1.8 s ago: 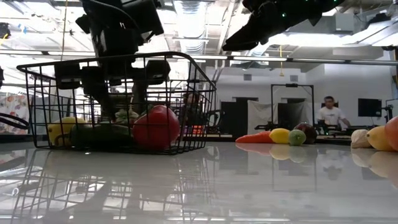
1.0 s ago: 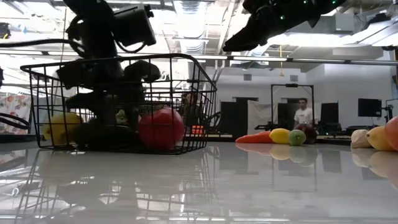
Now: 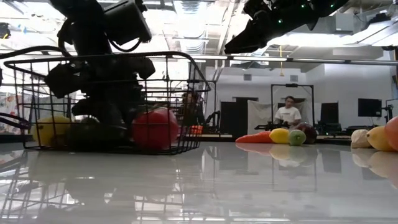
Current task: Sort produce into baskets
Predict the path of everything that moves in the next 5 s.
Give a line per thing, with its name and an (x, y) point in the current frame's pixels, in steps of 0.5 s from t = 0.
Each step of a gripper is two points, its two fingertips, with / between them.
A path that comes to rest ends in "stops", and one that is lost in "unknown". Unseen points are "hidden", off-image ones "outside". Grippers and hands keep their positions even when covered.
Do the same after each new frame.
dark green cucumber: (98, 135) (106, 129) (115, 117) (129, 91) hidden hidden hidden hidden hidden hidden hidden
light green lime: (297, 138) (297, 138) (297, 138) (297, 138) (297, 138) (297, 138) (297, 138) (297, 138) (297, 138) (295, 138) (263, 97)
robot's left gripper: (132, 133)/(120, 140) (130, 136)/(128, 137) (139, 115)/(137, 116) (152, 72)/(150, 74) (140, 82)/(138, 84) (136, 80)/(134, 88) (161, 22)/(165, 15) outside outside outside (150, 1)/outside
robot's right gripper: (224, 48)/(224, 53) (224, 48)/(224, 53) (224, 47)/(224, 53) (224, 47)/(224, 53) (222, 41)/(221, 47) (229, 43)/(230, 49) (253, 88)/(258, 89) (277, 116)/(288, 113) (281, 132)/(299, 129) (281, 138)/(298, 136) (290, 142)/(302, 139)

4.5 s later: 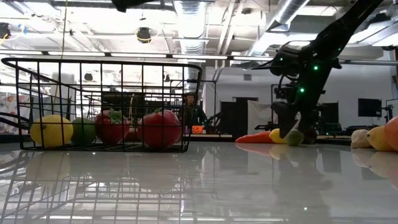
light green lime: (295, 138) (263, 97) (231, 57) (199, 17) (152, 90) (133, 132) (130, 133) stops
orange carrot: (257, 138) (257, 138) (257, 138) (257, 138) (257, 138) (257, 138) (257, 138) (257, 138) (256, 137) (253, 136) (235, 80)
robot's left gripper: outside (150, 1)/outside (146, 20)/(148, 14) (142, 7)/outside outside outside outside outside outside stops
robot's right gripper: (281, 138)/(298, 136) (290, 142)/(302, 139) (246, 104)/(253, 108) (195, 11)/(198, 27) (155, 40)/(162, 53) (211, 75)/(218, 77) (253, 118)/(261, 115) (254, 135)/(256, 130) (264, 143)/(263, 137) (262, 141)/(260, 136) (241, 87)/(241, 82)

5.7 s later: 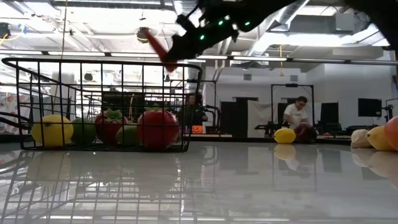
robot's right gripper: (161, 60)/(167, 60) (187, 71)/(192, 73) (251, 114)/(256, 113) (275, 137)/(279, 135) (284, 145)/(285, 140) (254, 119)/(254, 117) (177, 26)/(175, 36) (177, 39)/(178, 50) (252, 89)/(262, 85) (289, 127)/(303, 123) (302, 146)/(313, 138)

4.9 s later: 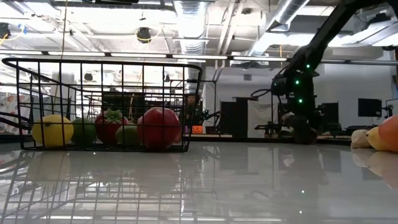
red pomegranate: (159, 128) (159, 128) (159, 128) (159, 128) (163, 128) (167, 129) stops
dark purple plum: (305, 134) (294, 122) (244, 74) (179, 66) (153, 100) (149, 118) stops
off-white garlic bulb: (362, 139) (362, 139) (362, 139) (362, 139) (362, 139) (362, 139) (362, 139) (362, 139) (355, 139) (316, 124) (247, 96)
robot's right gripper: (303, 144)/(315, 136) (299, 142)/(305, 135) (237, 92)/(243, 92) (169, 45)/(176, 60) (218, 68)/(222, 68) (322, 113)/(325, 103) (354, 124)/(346, 115) (372, 132)/(354, 125) (380, 143)/(362, 136) (338, 130)/(327, 124) (234, 99)/(233, 93)

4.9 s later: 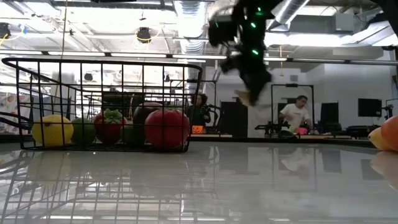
yellow mango: (386, 138) (386, 138) (386, 138) (386, 138) (386, 138) (386, 138) (385, 139) (373, 138) (366, 138) stops
robot's left gripper: outside outside outside outside (135, 0)/outside (135, 1)/outside (135, 3)/outside (135, 3)/outside (135, 3)/outside (135, 4)/(138, 0) (134, 6)/(138, 3)
robot's right gripper: (256, 108)/(252, 102) (170, 69)/(176, 68) (165, 88)/(172, 89) (230, 81)/(233, 84) (340, 113)/(338, 111) (379, 126)/(373, 122) outside/(397, 126) outside/(397, 131) (342, 110)/(340, 108) (357, 121)/(351, 115) (380, 144)/(377, 132)

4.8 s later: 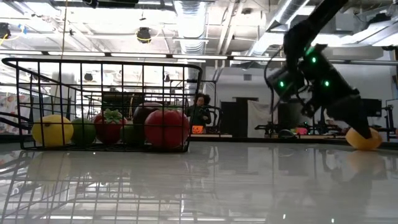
yellow mango: (364, 138) (369, 133) (353, 122) (253, 84) (183, 34) (177, 77) (178, 110) (178, 114) stops
robot's left gripper: (135, 4)/(138, 0) (134, 6)/(138, 3) (134, 6)/(138, 3) outside outside (115, 0)/outside (115, 1)/outside stops
robot's right gripper: (373, 135)/(369, 123) (376, 146)/(371, 137) (366, 131)/(361, 125) (245, 88)/(246, 88) (176, 27)/(179, 37) (163, 48)/(167, 59) (245, 59)/(243, 71) (367, 106)/(354, 101) outside outside outside

